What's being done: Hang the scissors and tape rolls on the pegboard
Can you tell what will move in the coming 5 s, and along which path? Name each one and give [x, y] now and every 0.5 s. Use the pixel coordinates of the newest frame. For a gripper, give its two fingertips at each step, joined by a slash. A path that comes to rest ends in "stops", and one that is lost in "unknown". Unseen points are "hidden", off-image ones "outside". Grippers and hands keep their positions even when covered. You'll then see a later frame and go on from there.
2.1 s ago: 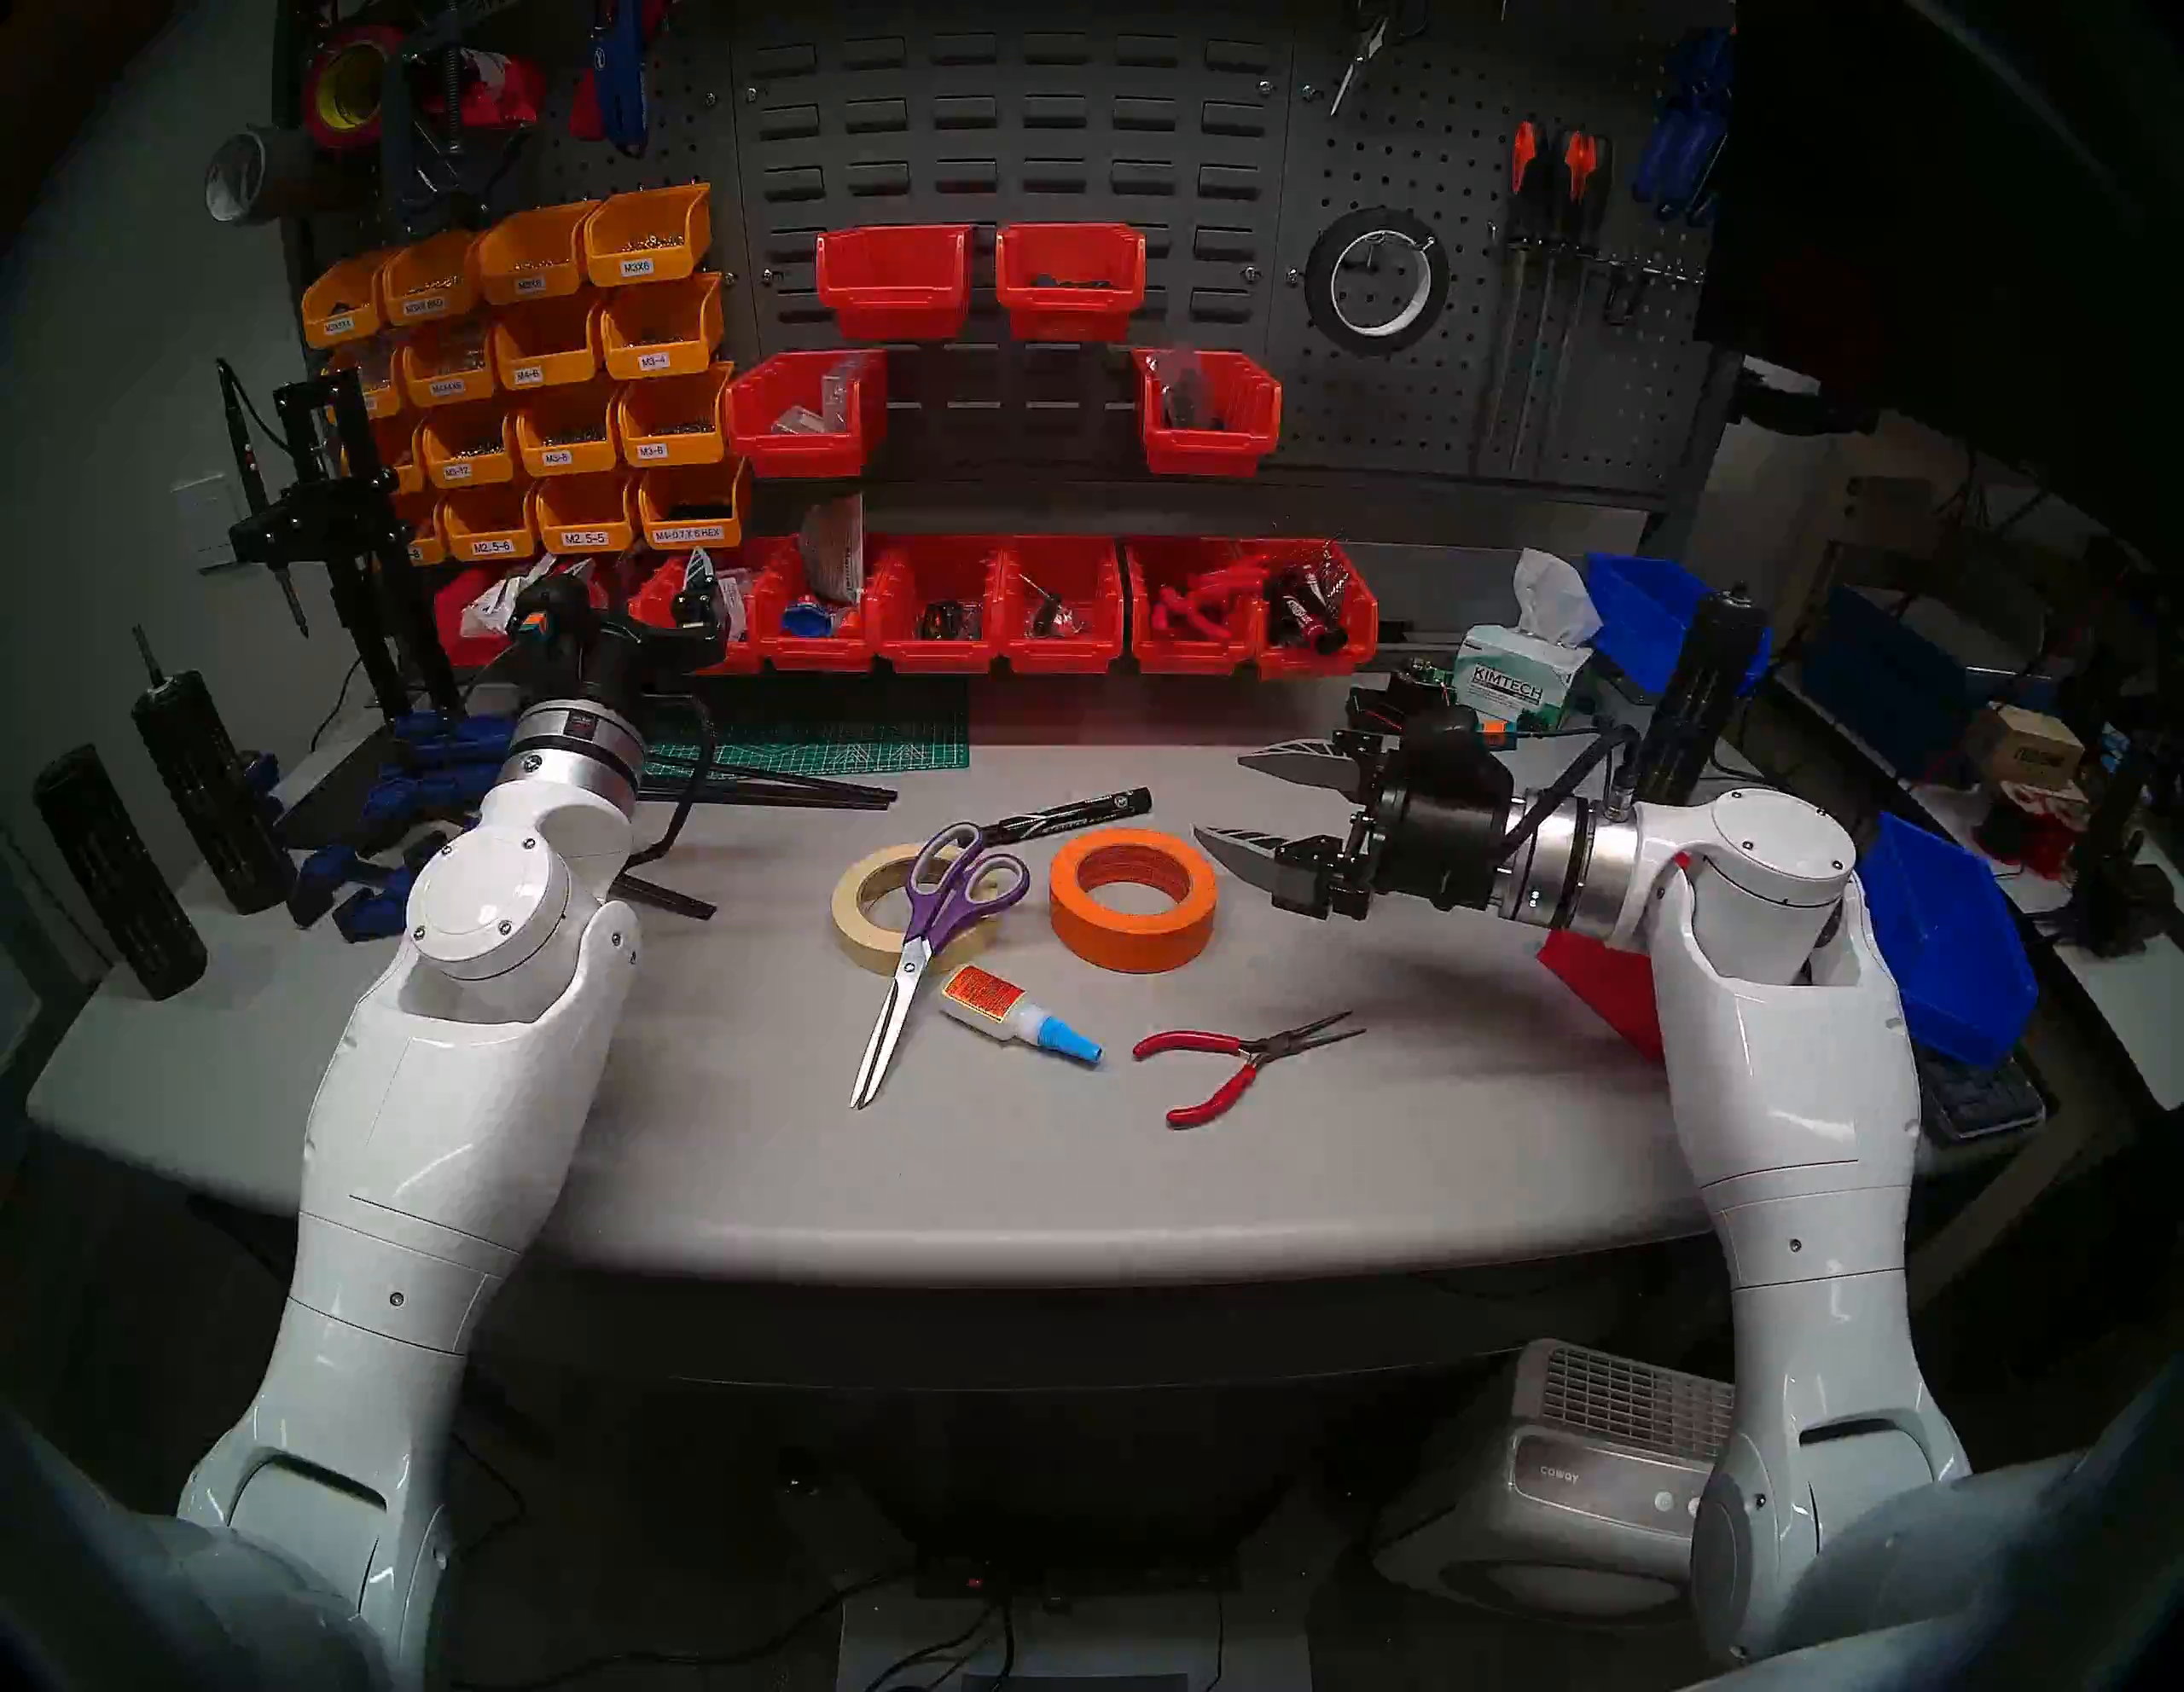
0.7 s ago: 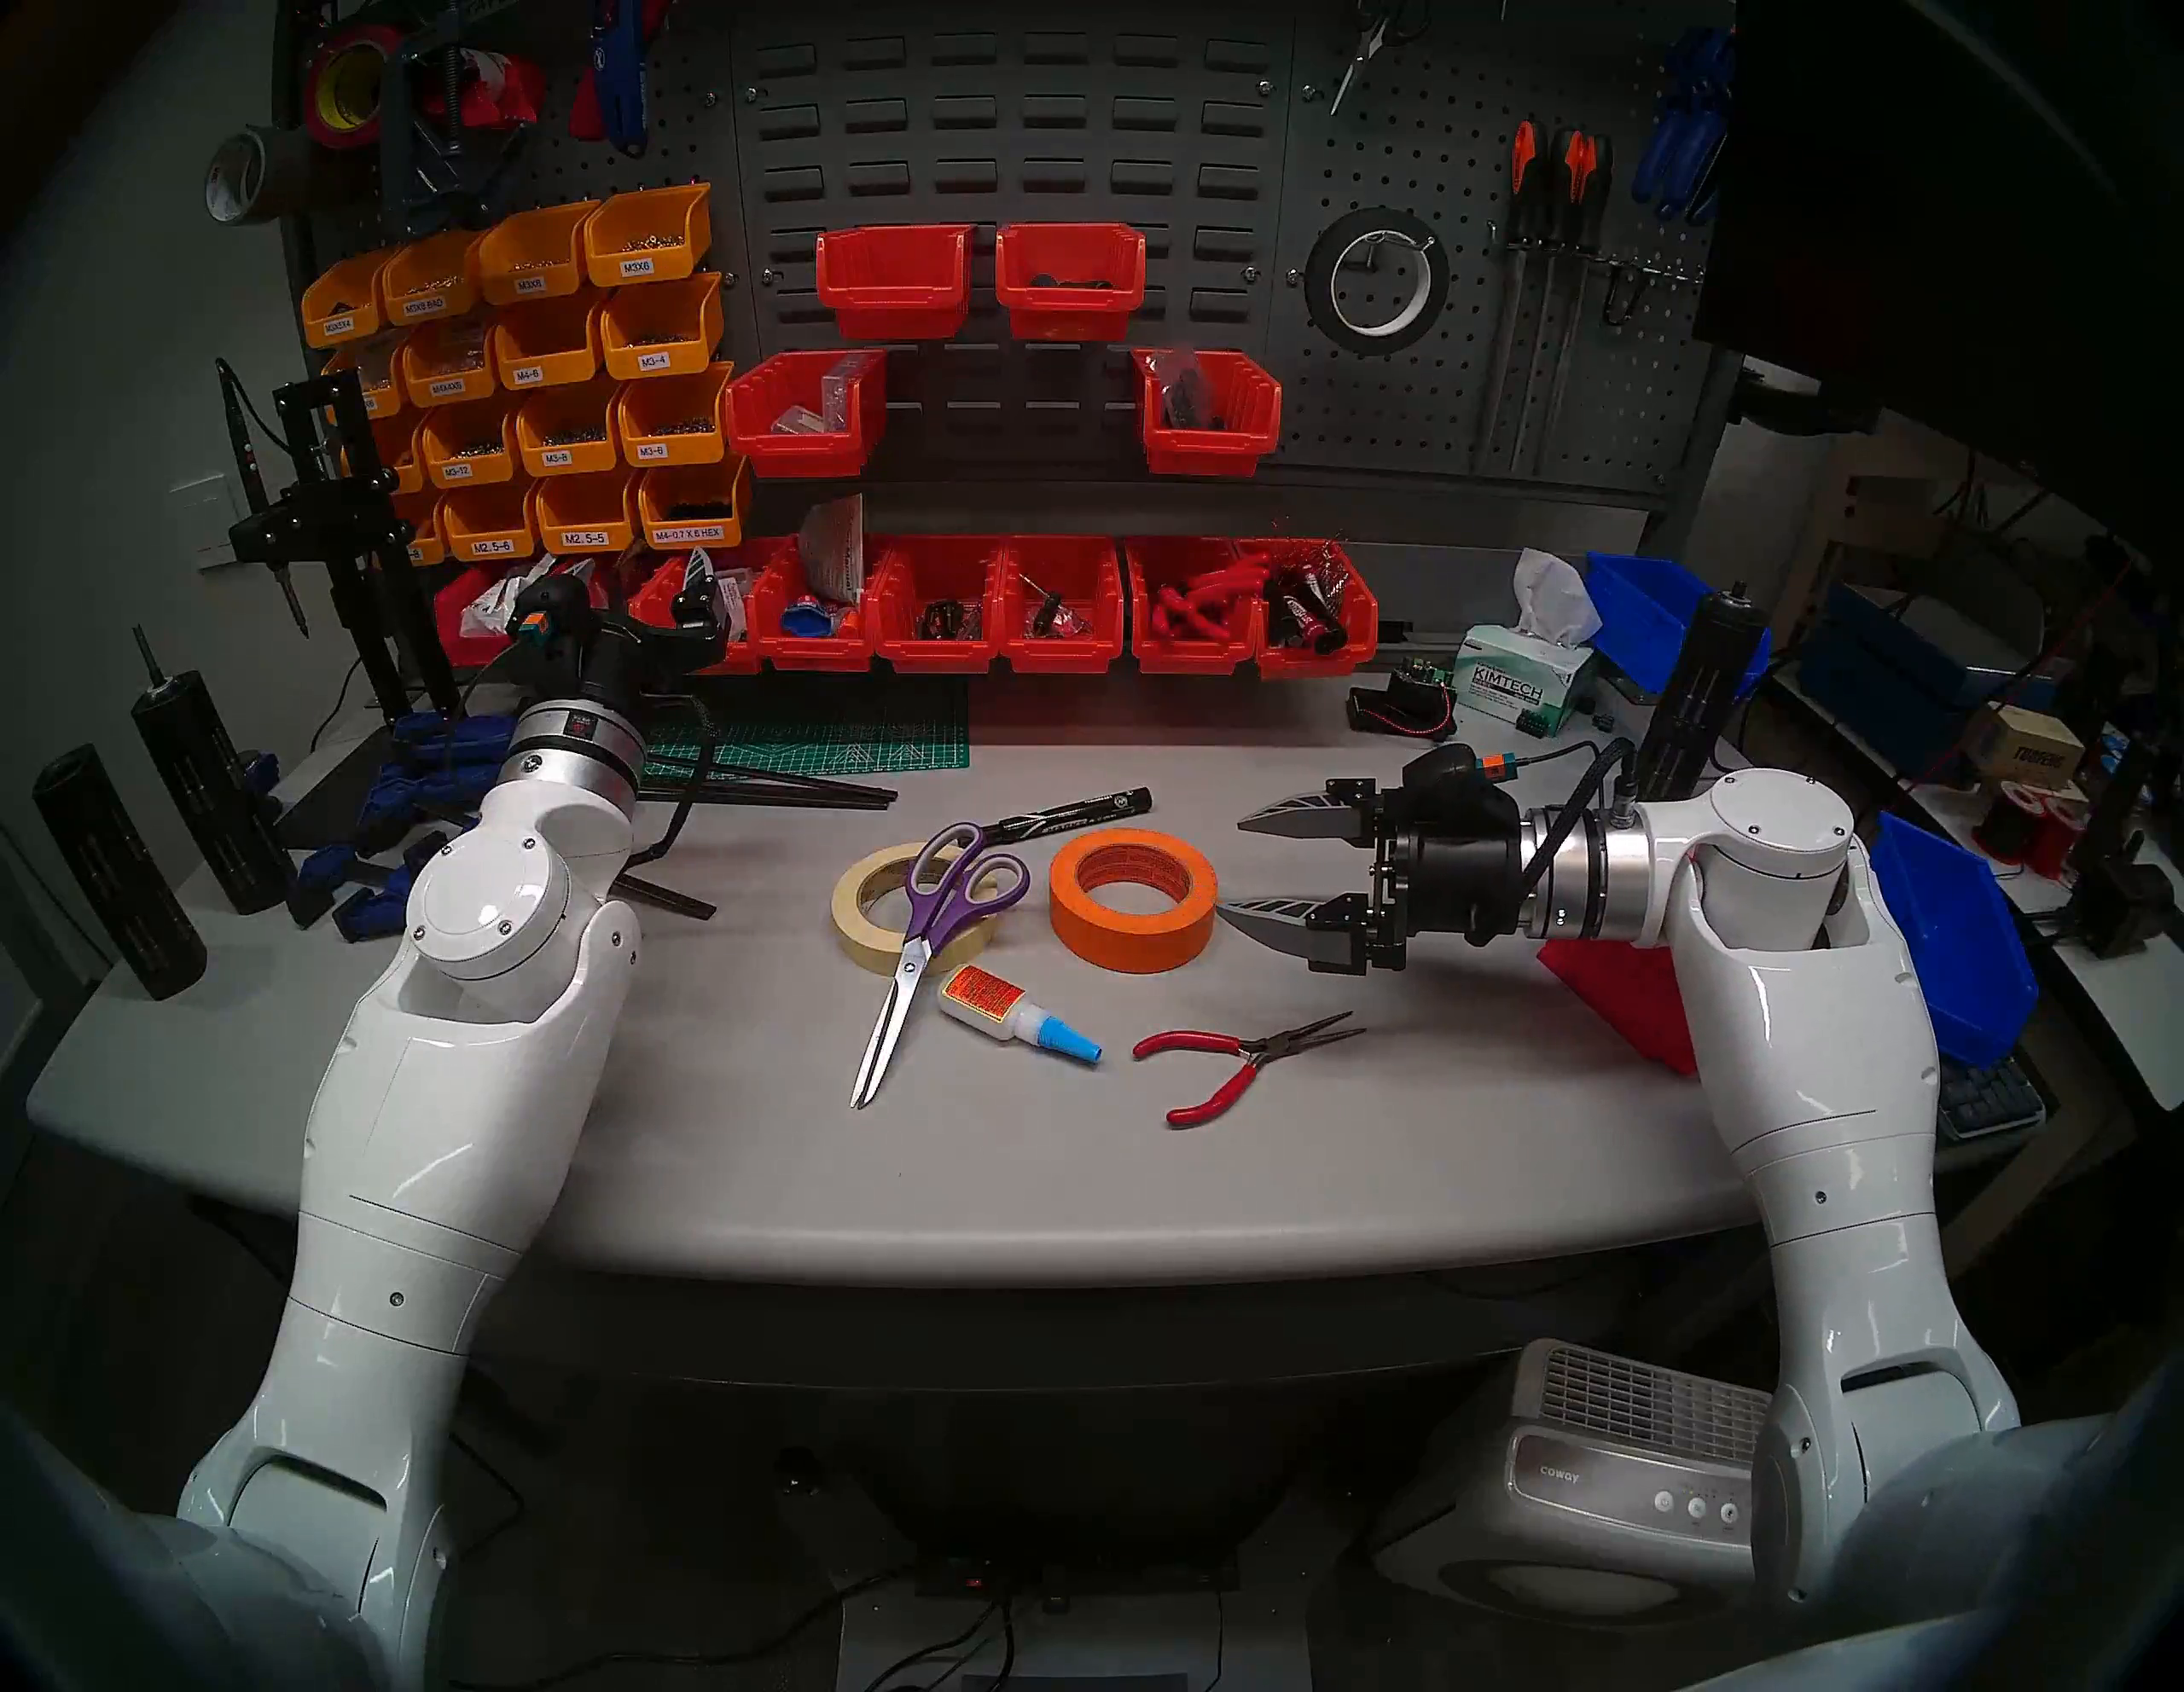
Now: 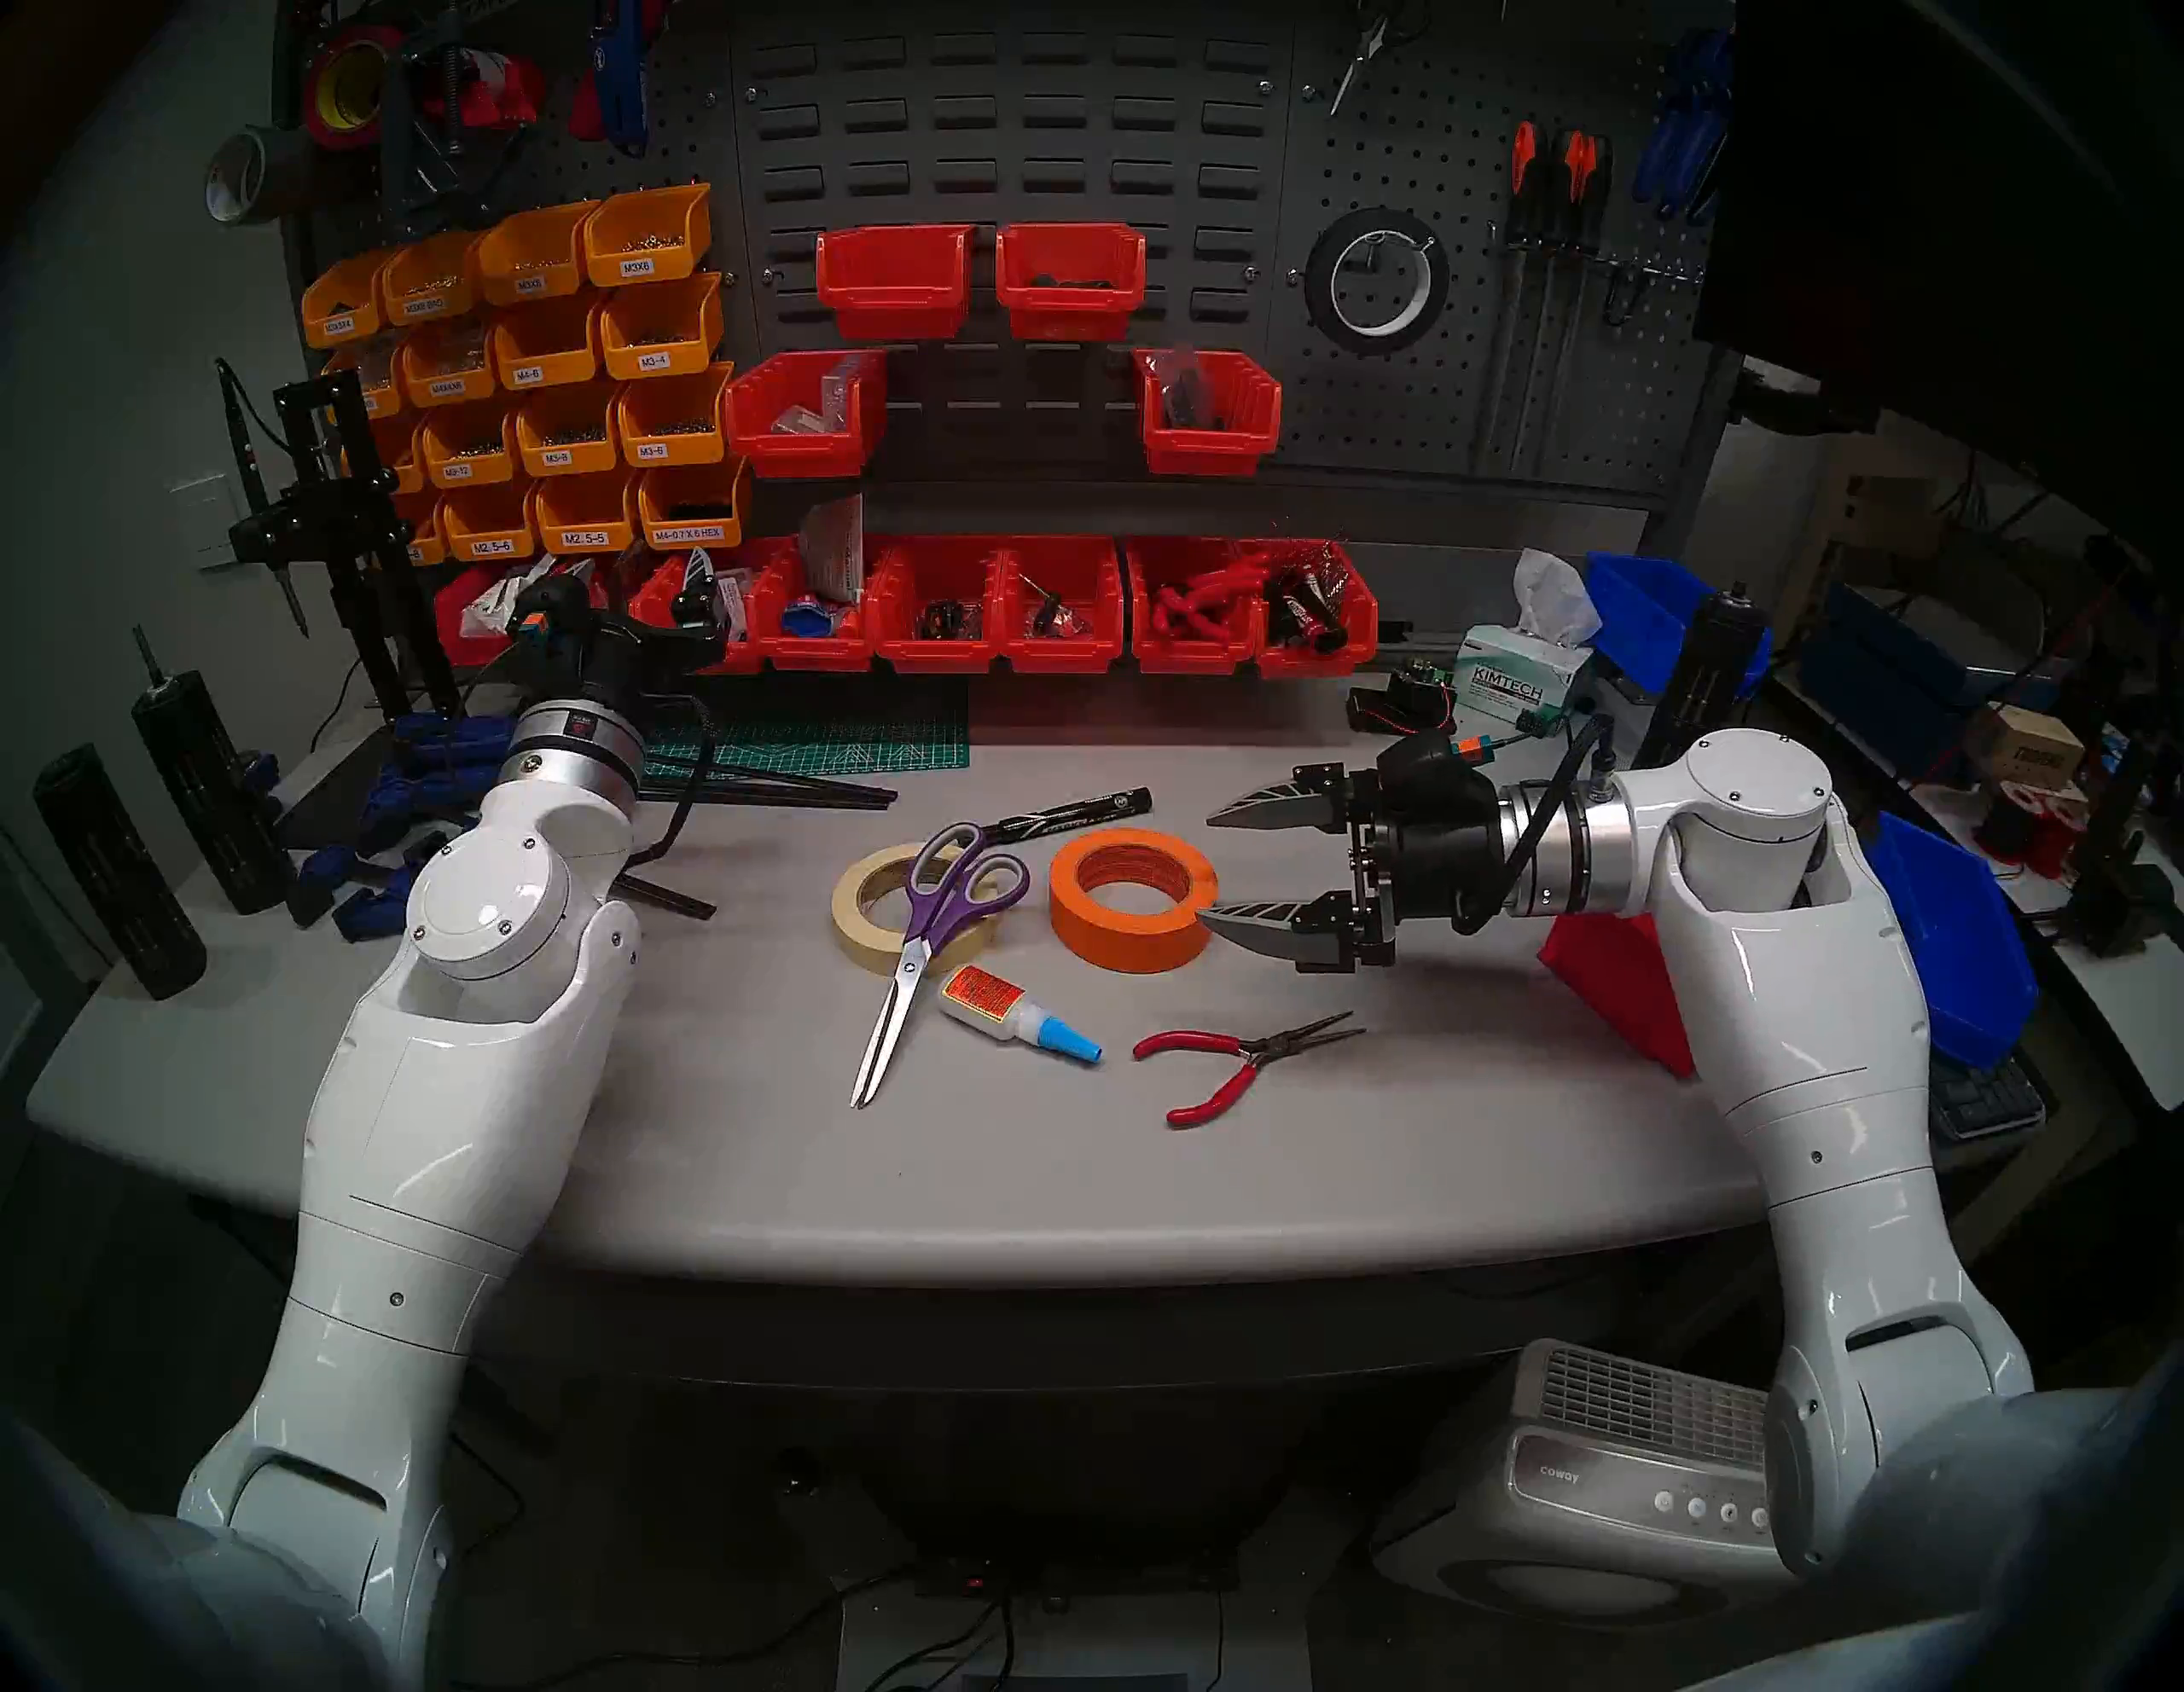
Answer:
orange tape roll: [1133, 897] [1133, 897] [1133, 897] [1133, 897] [1147, 894] [1158, 894] [1171, 891] [1179, 890] stops
robot's right gripper: [1272, 830]/[1270, 918] [1246, 832]/[1247, 921] [1219, 848]/[1222, 931] [1221, 861]/[1227, 944] [1243, 869]/[1255, 954] [1255, 864]/[1271, 949] [1267, 861]/[1288, 946] [1275, 864]/[1301, 951] [1280, 852]/[1307, 938] [1259, 841]/[1287, 929] [1237, 847]/[1267, 935]

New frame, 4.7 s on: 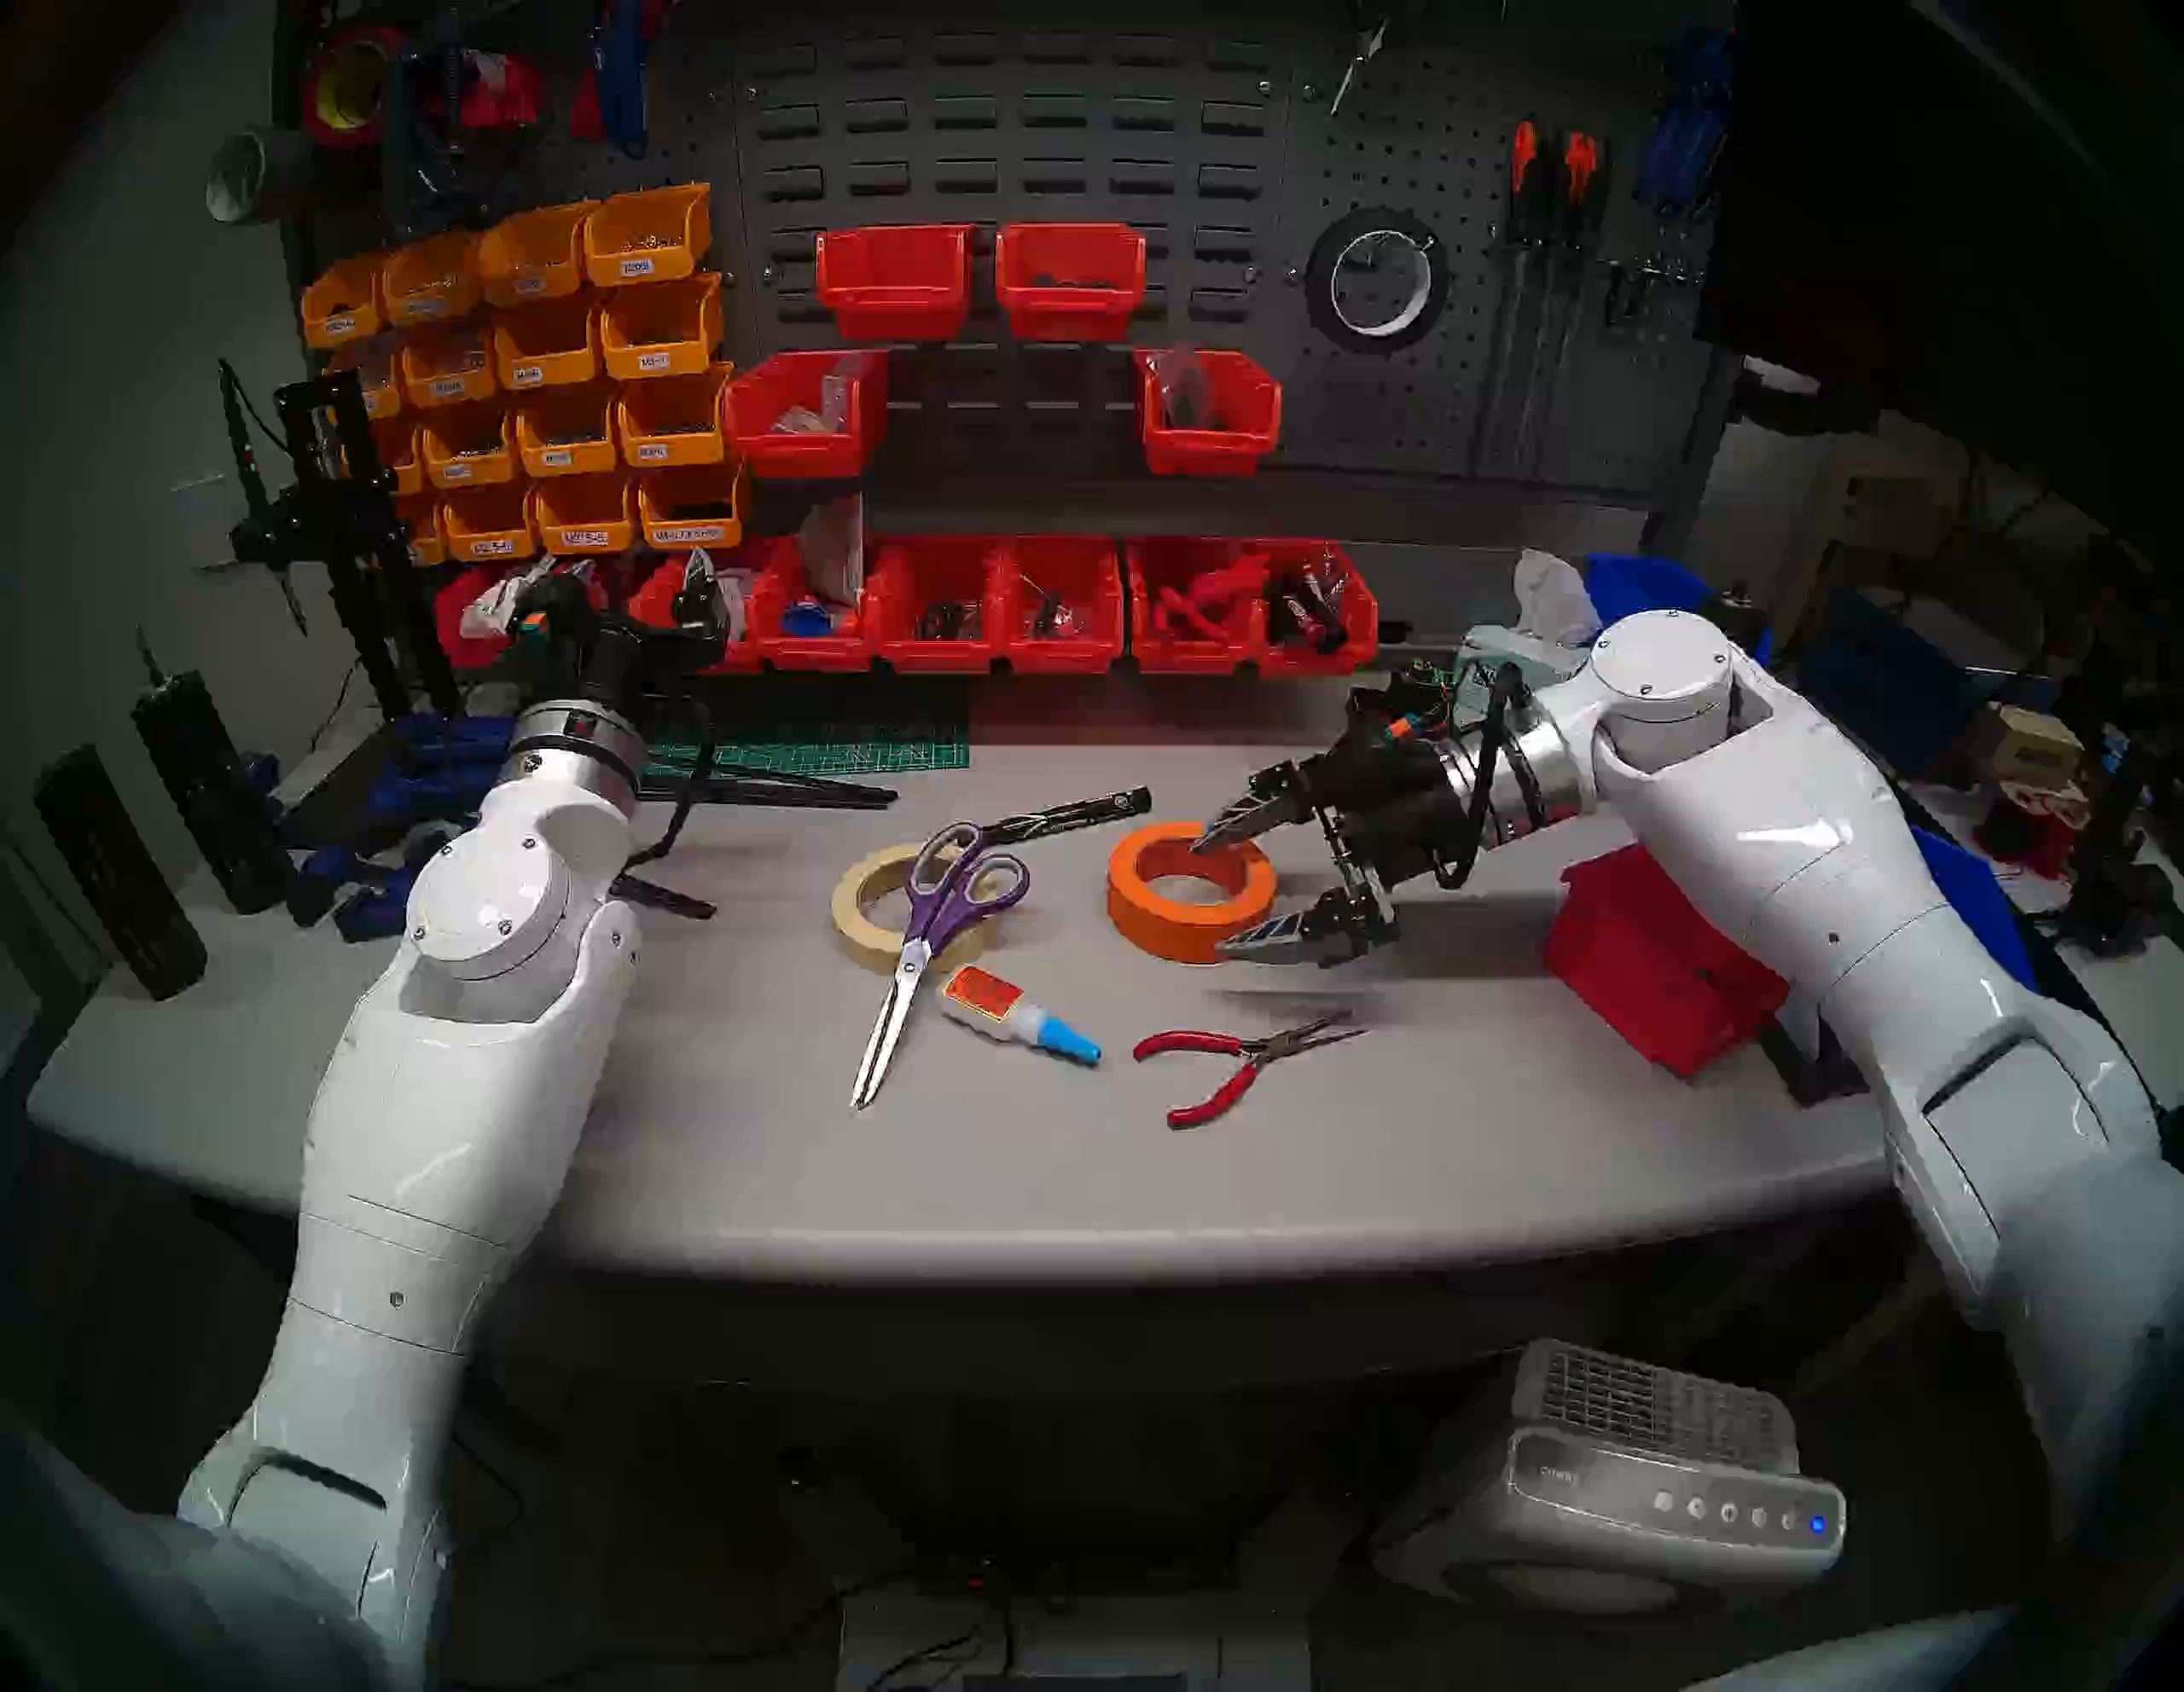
orange tape roll: [1191, 890] [1191, 890] [1191, 890] [1192, 886] [1194, 882] [1184, 847] [1174, 791] [1176, 726] [1185, 656] [1191, 636] [1202, 612]
robot's right gripper: [1252, 842]/[1281, 931] [1232, 855]/[1262, 942] [1232, 874]/[1263, 960] [1238, 870]/[1271, 957] [1256, 904]/[1261, 916] [1236, 870]/[1238, 881] [1225, 822]/[1225, 832] [1213, 768]/[1211, 778] [1217, 703]/[1212, 713] [1213, 697]/[1207, 706] [1221, 664]/[1214, 672]

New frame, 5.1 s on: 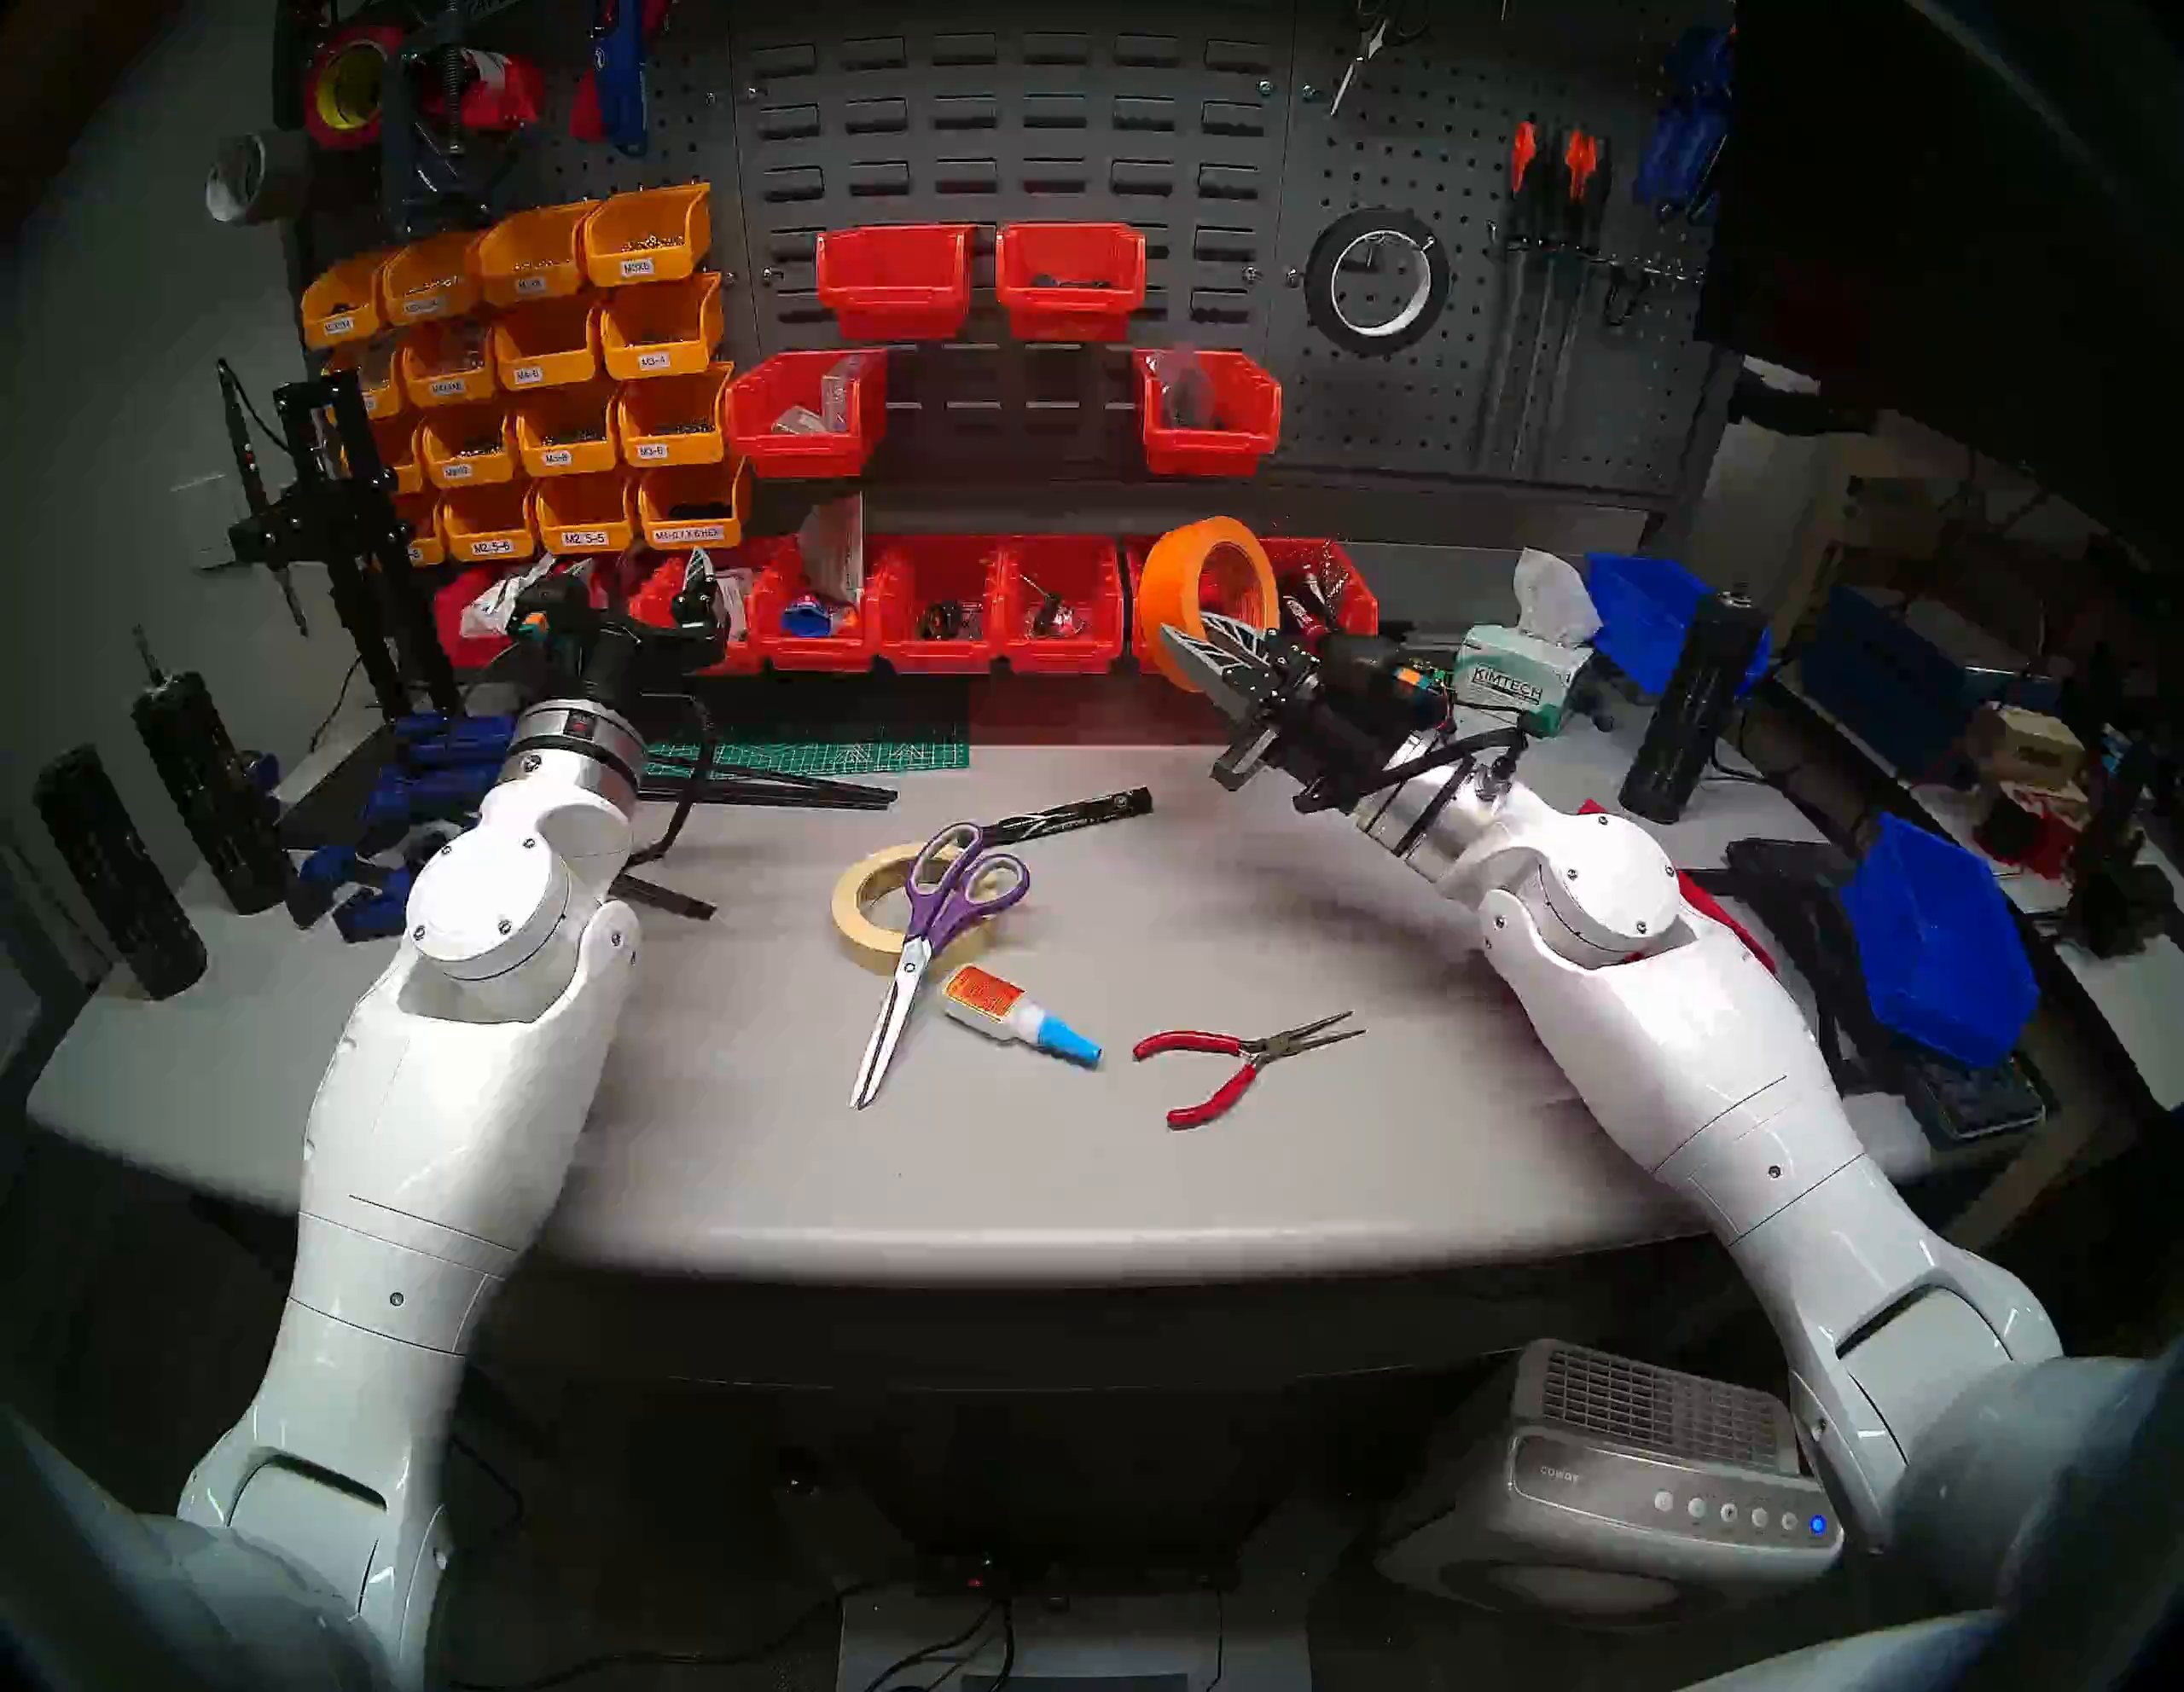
orange tape roll: [1208, 604] [1261, 538] [1325, 453] [1380, 360] [1397, 313] [1405, 309] [1416, 258] [1433, 235] [1429, 240] [1422, 236] [1414, 228]
robot's right gripper: [1226, 658]/[1218, 665] [1272, 600]/[1262, 606] [1329, 518]/[1318, 523] [1387, 408]/[1376, 411] [1382, 363]/[1372, 364] [1381, 353]/[1372, 354] [1388, 299]/[1378, 300] [1399, 274]/[1389, 275] [1399, 270]/[1389, 270] [1375, 269]/[1366, 268] [1369, 243]/[1359, 243]

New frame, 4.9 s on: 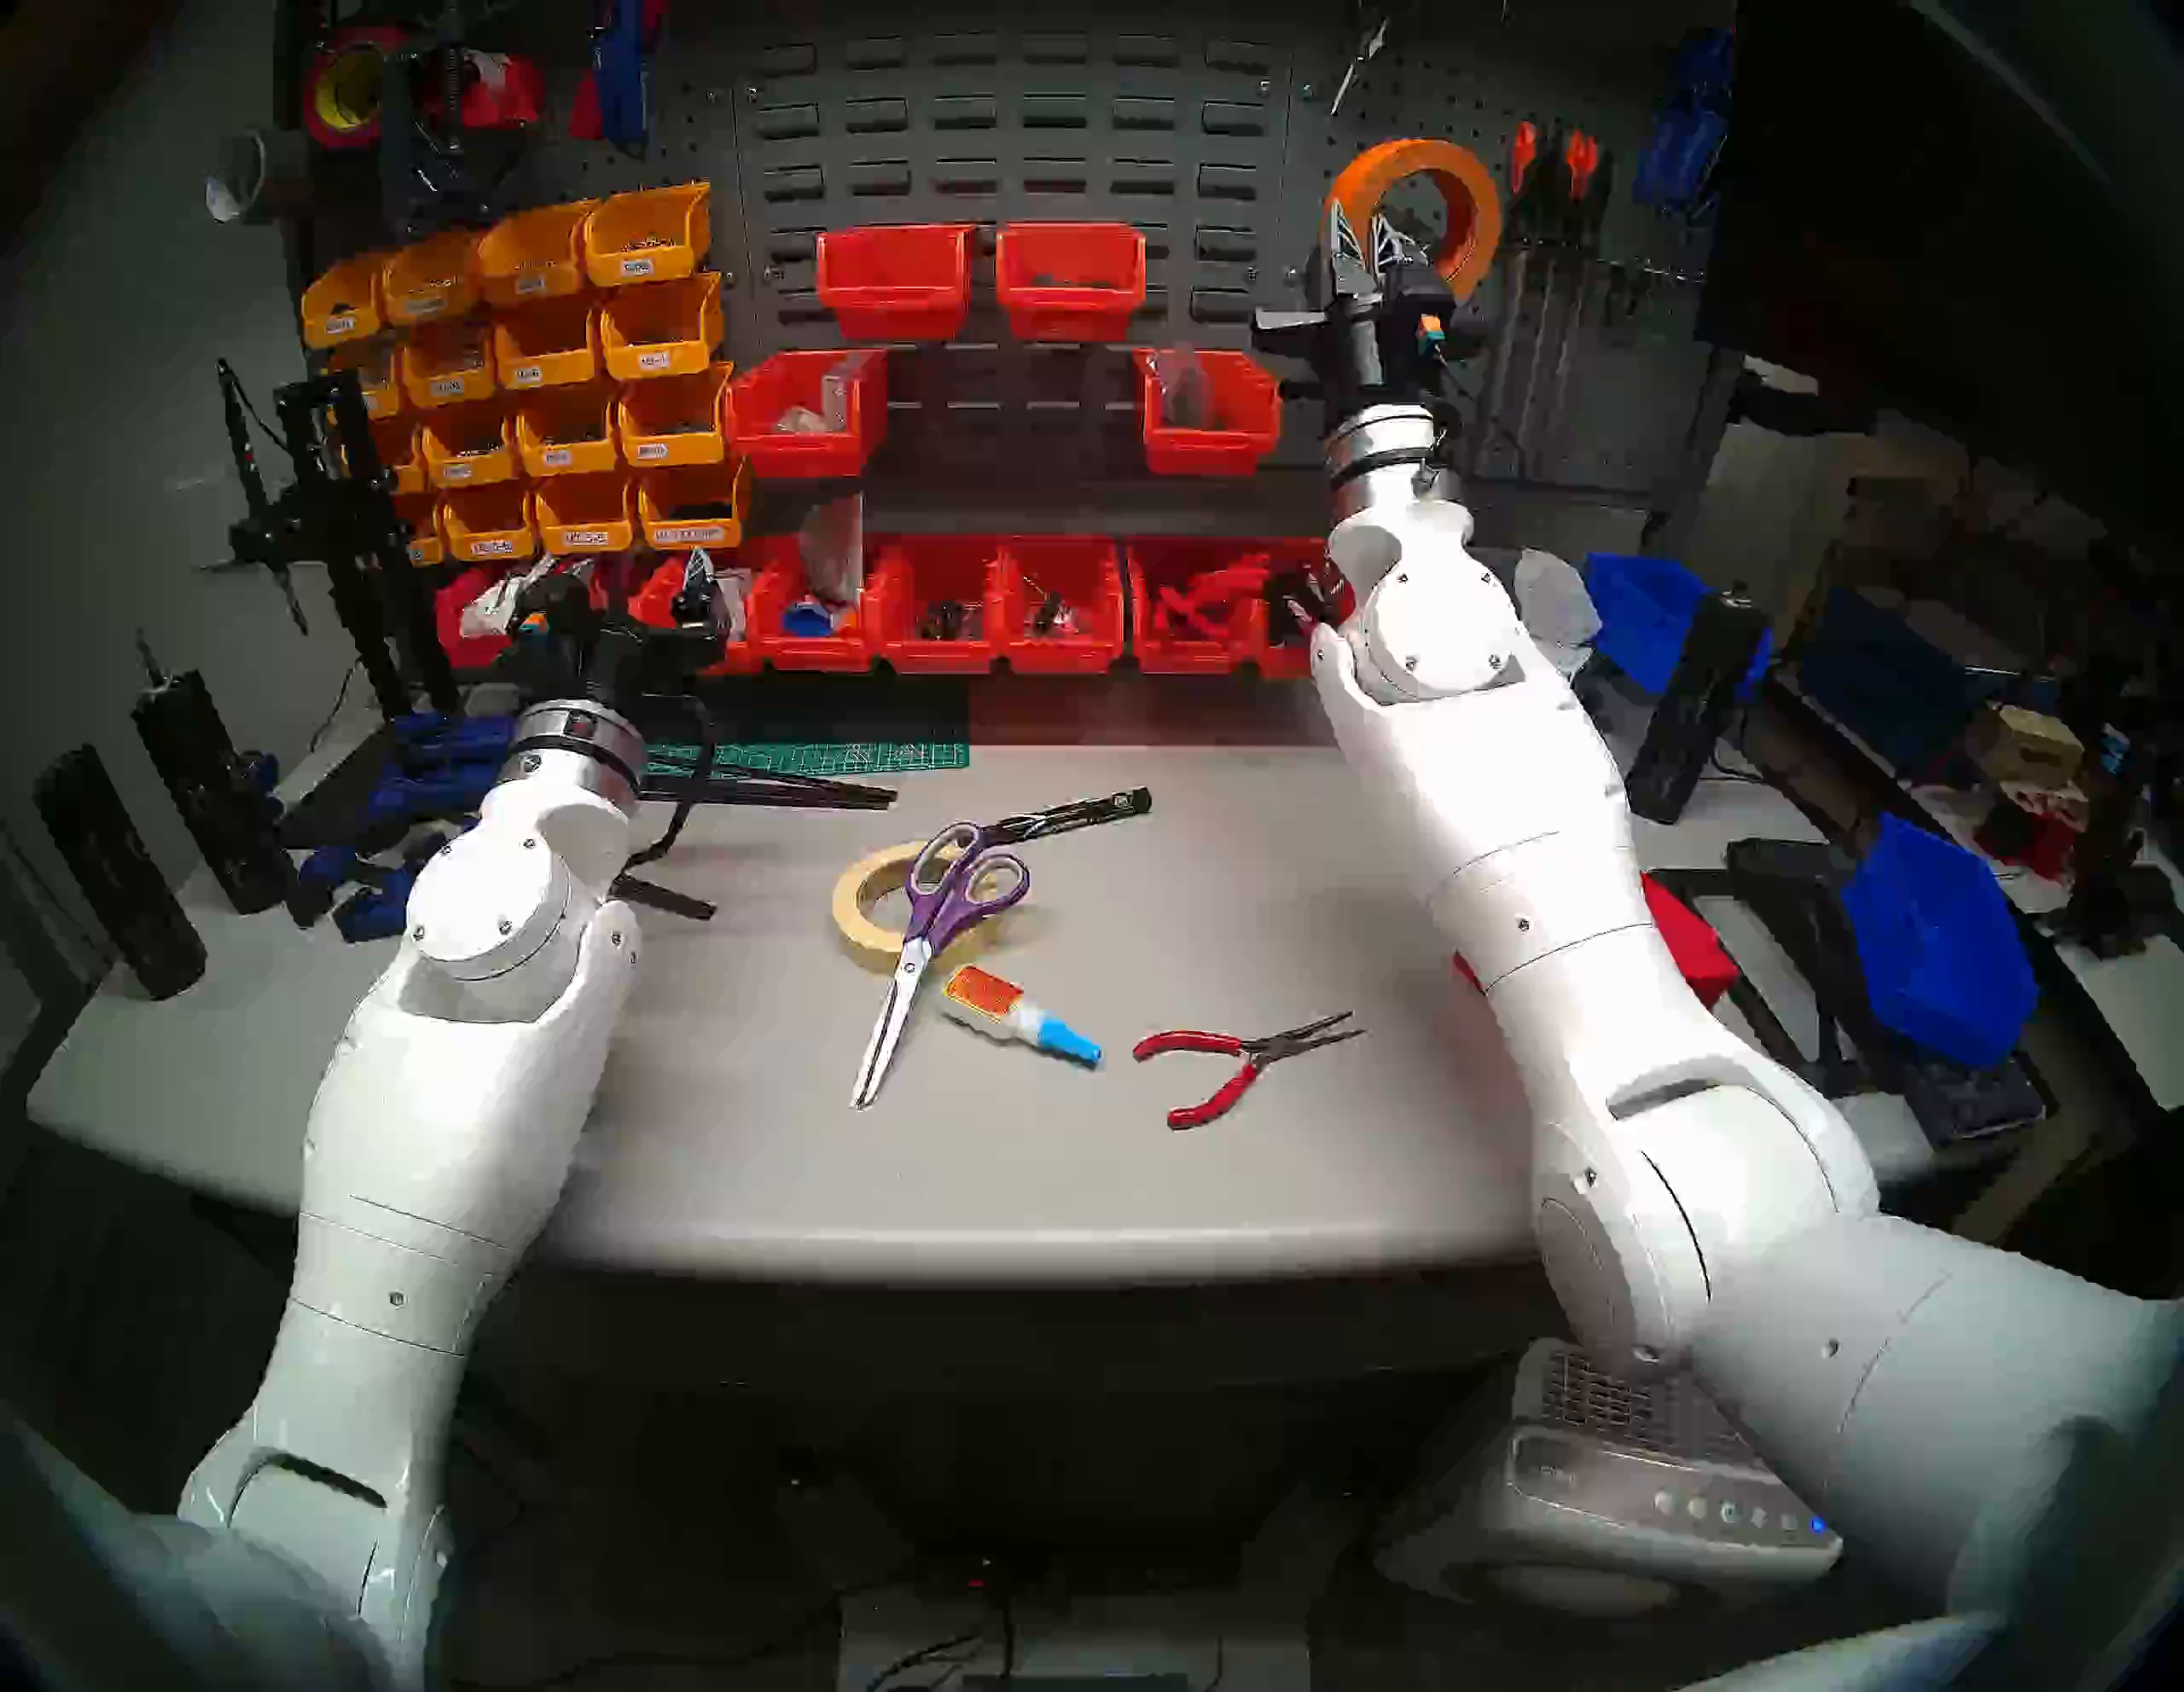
orange tape roll: [1413, 225] [1420, 239] [1413, 249] [1403, 263] [1396, 273] stops
robot's right gripper: [1368, 247]/[1358, 247] [1371, 257]/[1361, 257] [1364, 265]/[1355, 264] [1357, 276]/[1348, 275] [1349, 292]/[1341, 292] [1336, 302]/[1328, 302] [1329, 308]/[1323, 308] [1327, 306]/[1321, 306] [1379, 306]/[1277, 305] [1380, 273]/[1274, 276] [1410, 265]/[1301, 268]

